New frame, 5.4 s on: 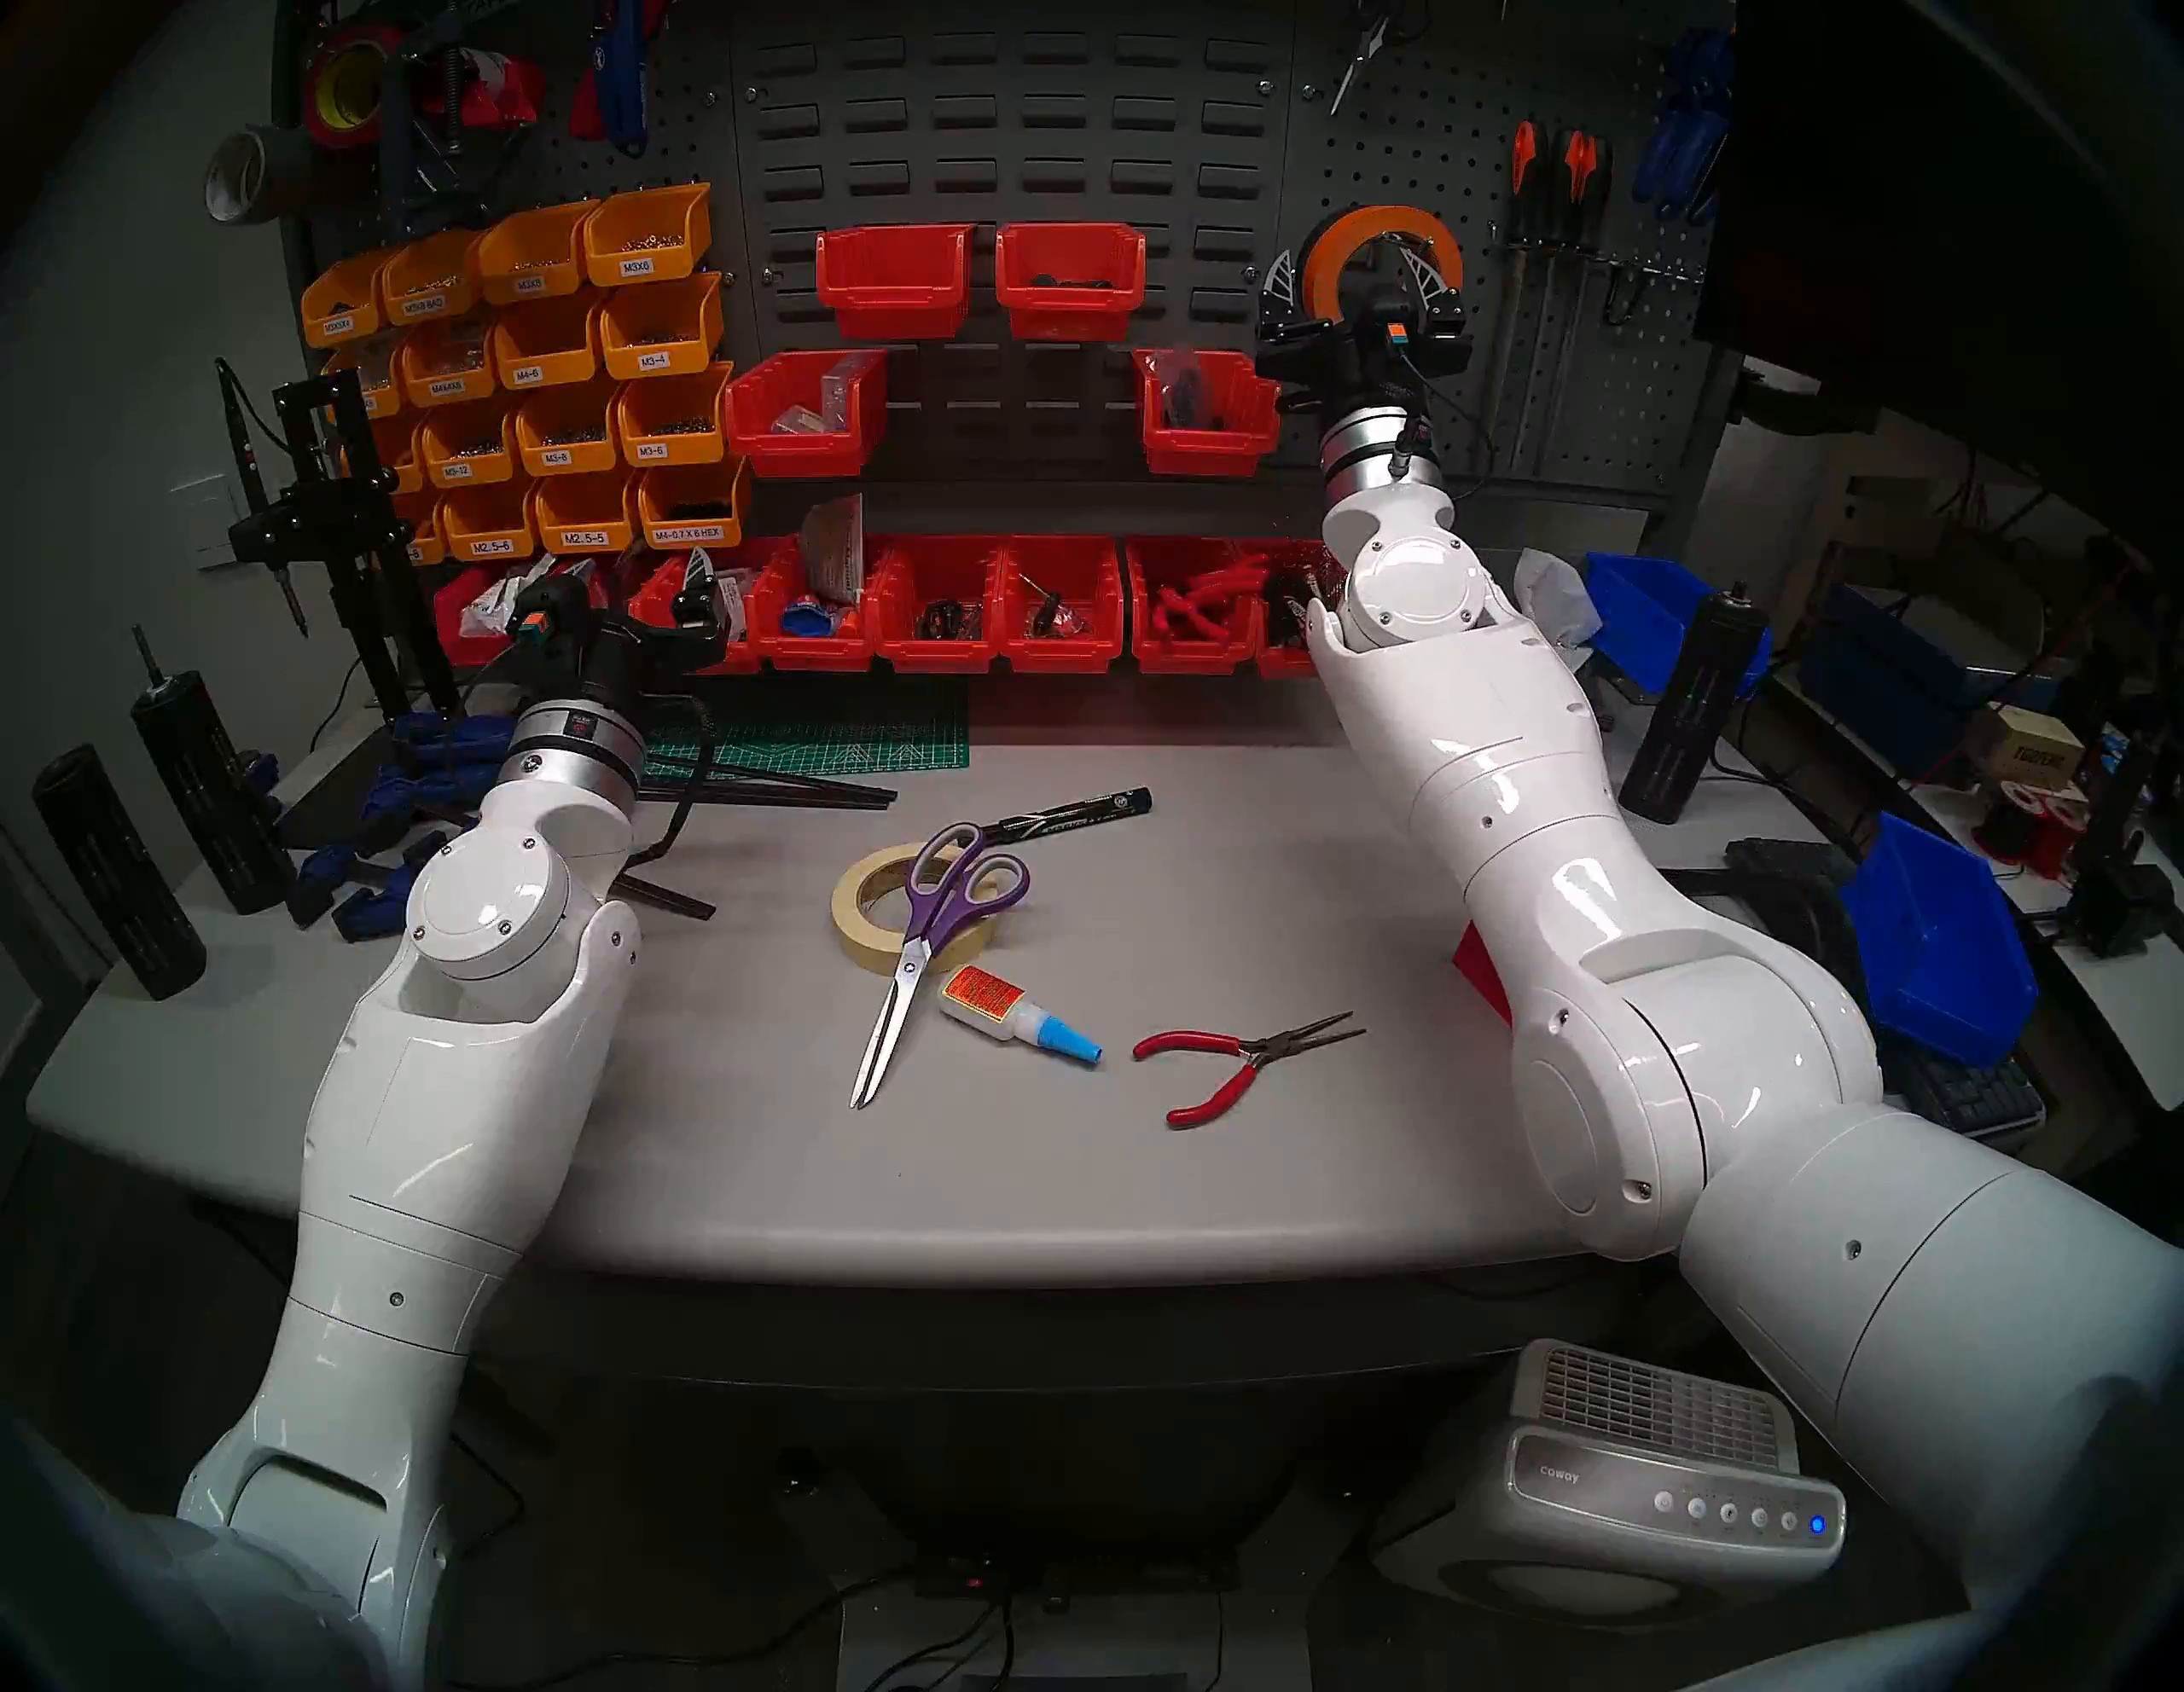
robot's right gripper: [1408, 287]/[1298, 290] [1406, 287]/[1294, 292] [1447, 272]/[1331, 277] [1442, 300]/[1326, 309] [1418, 329]/[1304, 348] [1360, 410]/[1254, 437] [1368, 461]/[1264, 485] [1378, 471]/[1273, 492] stops

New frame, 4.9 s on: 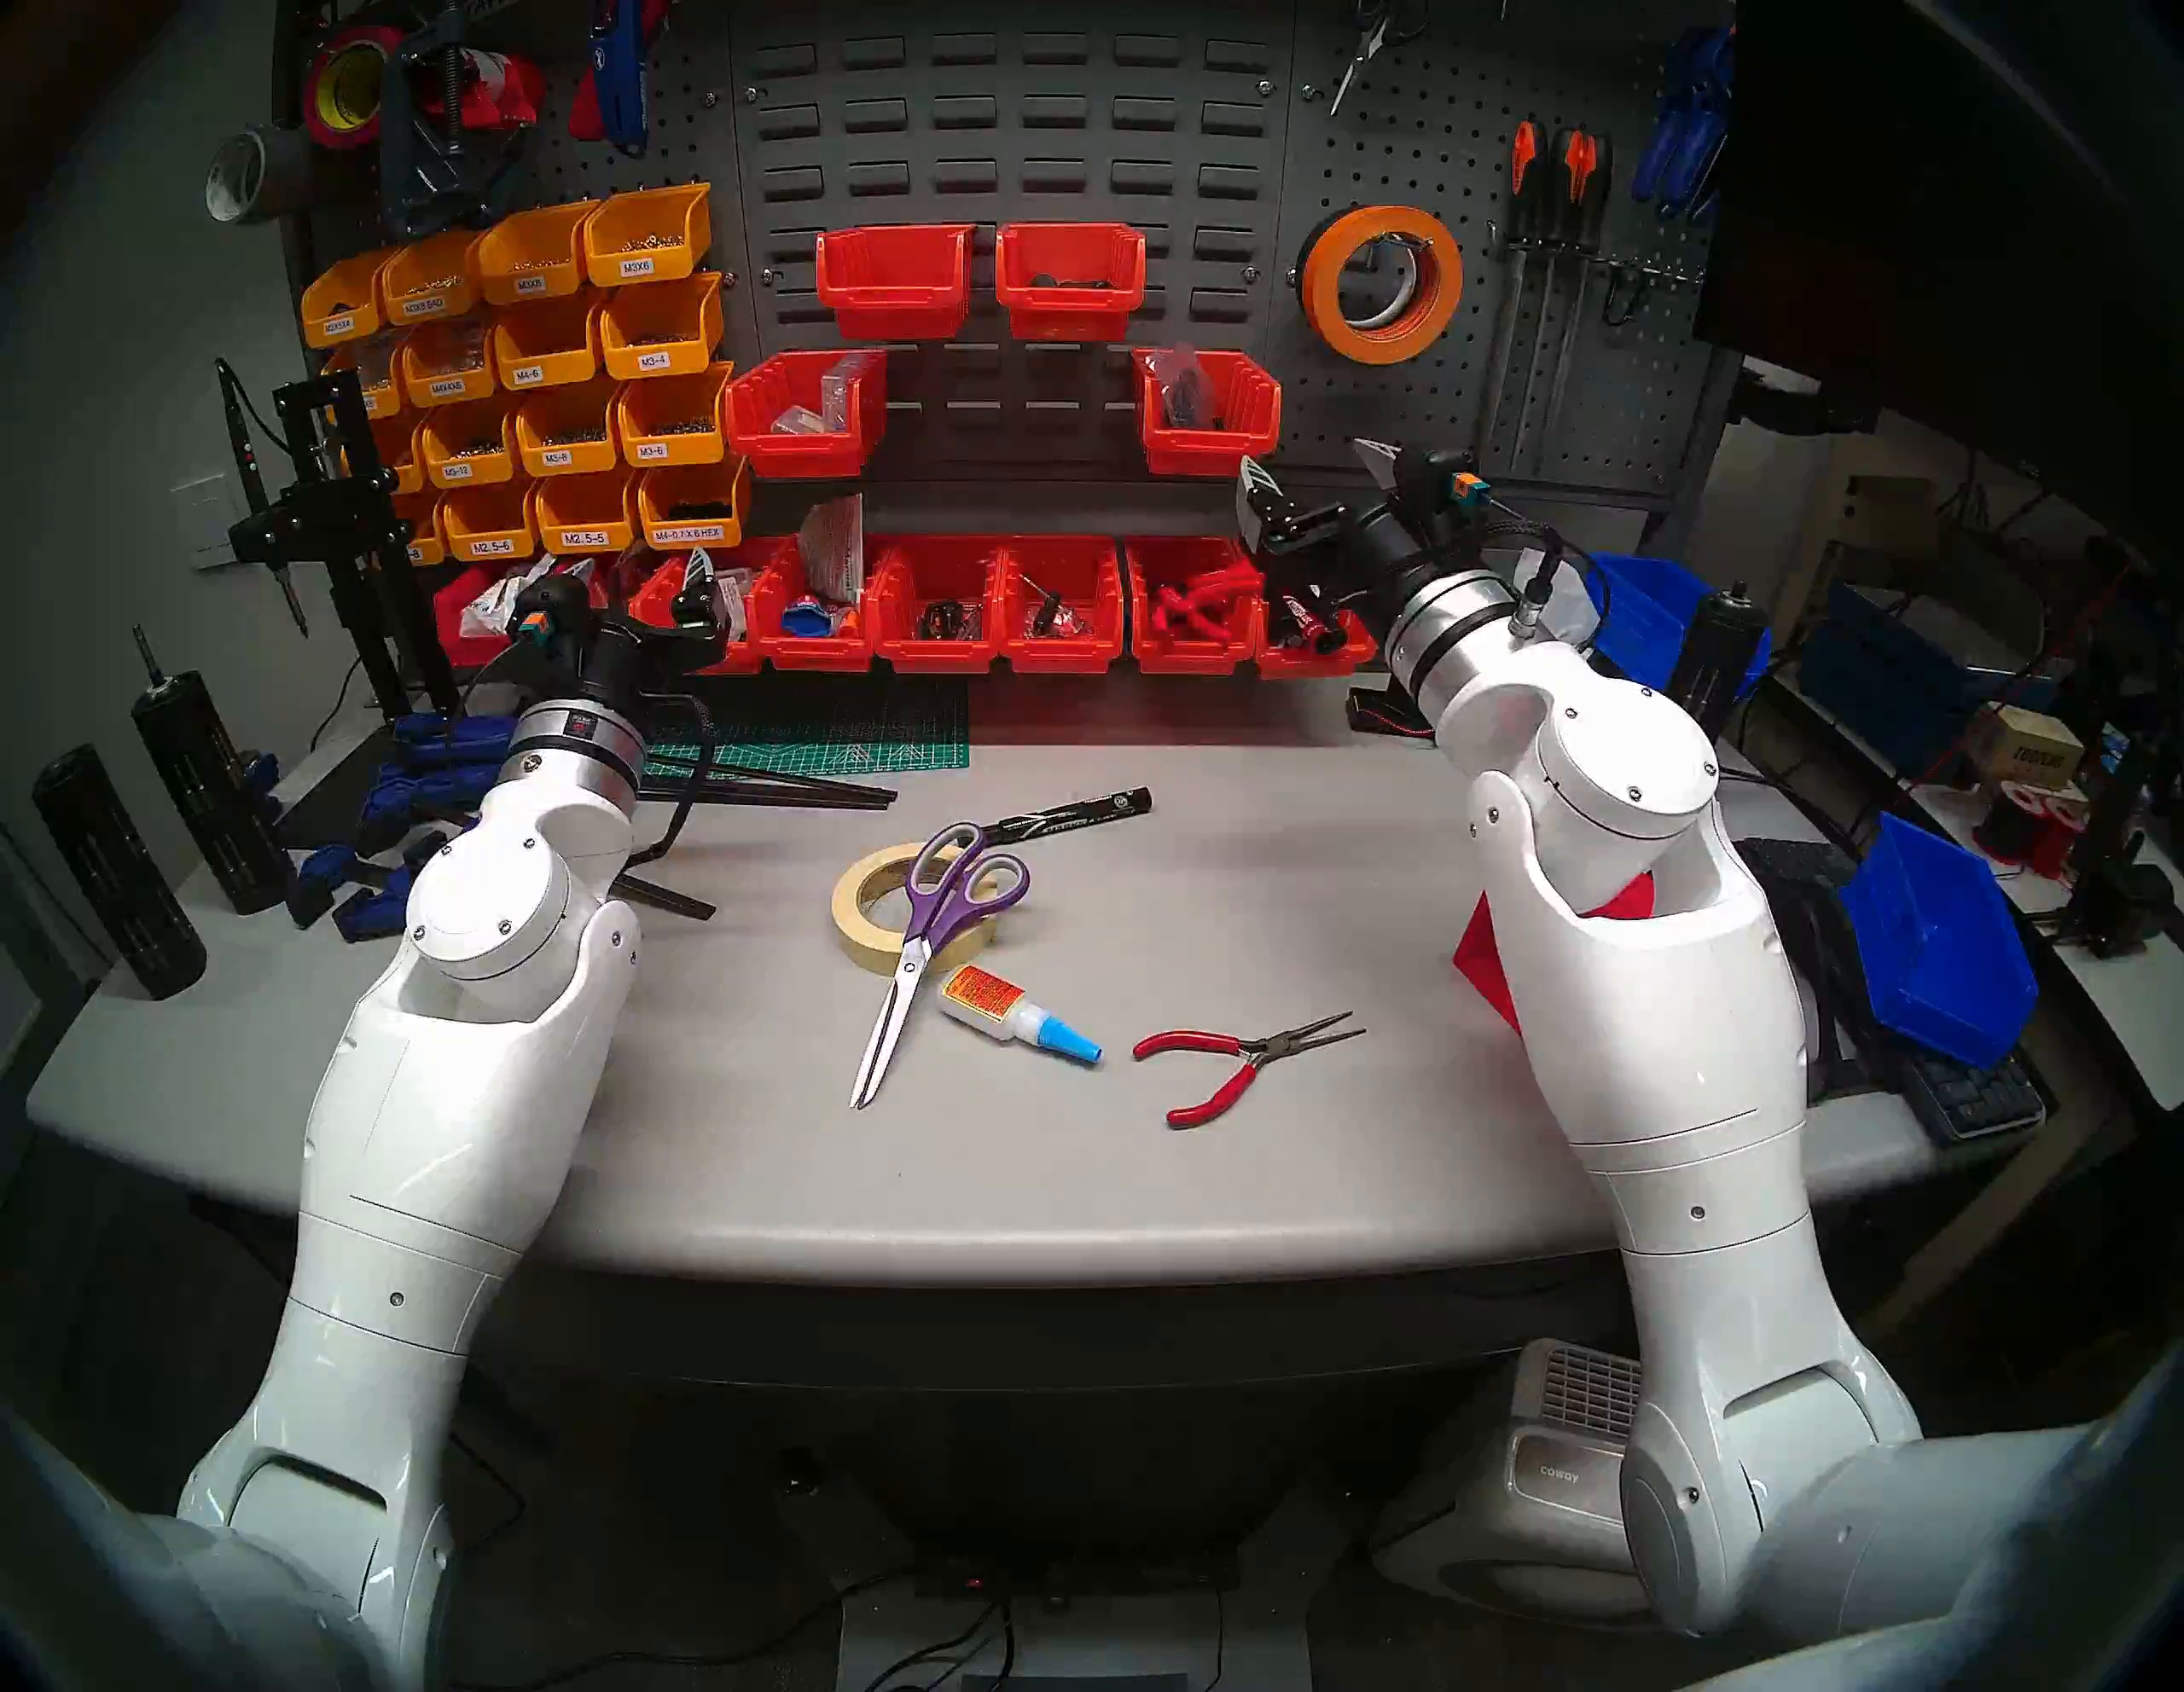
robot's right gripper: [1386, 479]/[1278, 497] [1386, 480]/[1278, 497] [1386, 480]/[1278, 497] [1385, 480]/[1277, 497] [1385, 480]/[1277, 497] [1385, 480]/[1277, 497] [1385, 480]/[1277, 497] [1359, 484]/[1254, 507] [1315, 497]/[1215, 526] [1275, 496]/[1180, 530] [1236, 488]/[1146, 527]

